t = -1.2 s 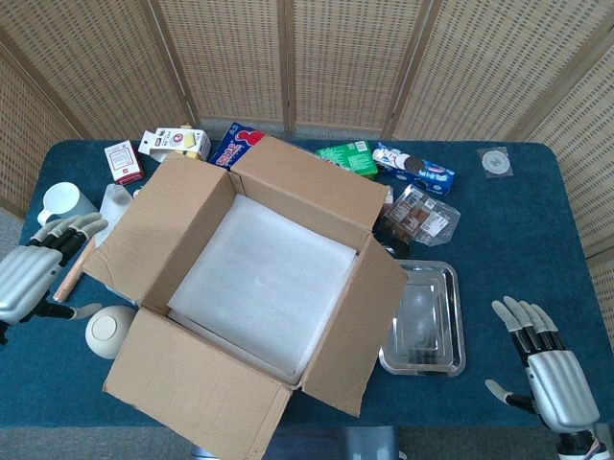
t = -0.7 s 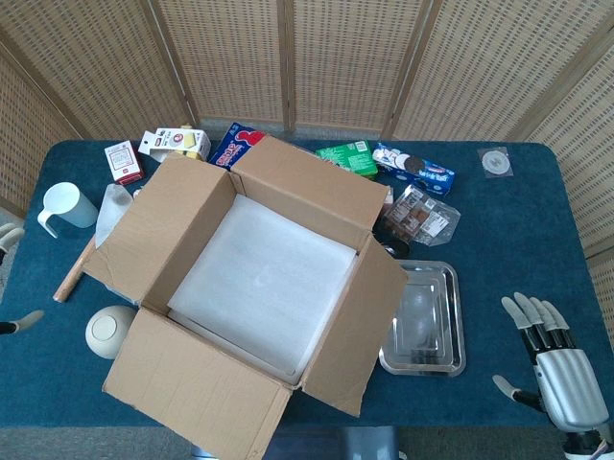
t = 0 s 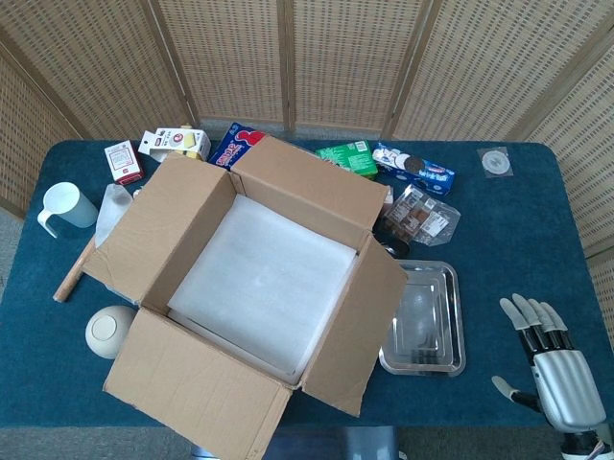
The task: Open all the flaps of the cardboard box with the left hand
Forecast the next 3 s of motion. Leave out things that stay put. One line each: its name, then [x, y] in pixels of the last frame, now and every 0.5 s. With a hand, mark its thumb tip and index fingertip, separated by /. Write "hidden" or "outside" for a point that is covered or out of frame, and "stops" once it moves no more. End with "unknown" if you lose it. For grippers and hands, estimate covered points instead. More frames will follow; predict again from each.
left robot hand: outside [1, 310]/[0, 231] [4, 307]/[0, 228] [12, 297]/[0, 219] [15, 282]/[0, 204] [20, 273]/[0, 195] [26, 270]/[0, 193]

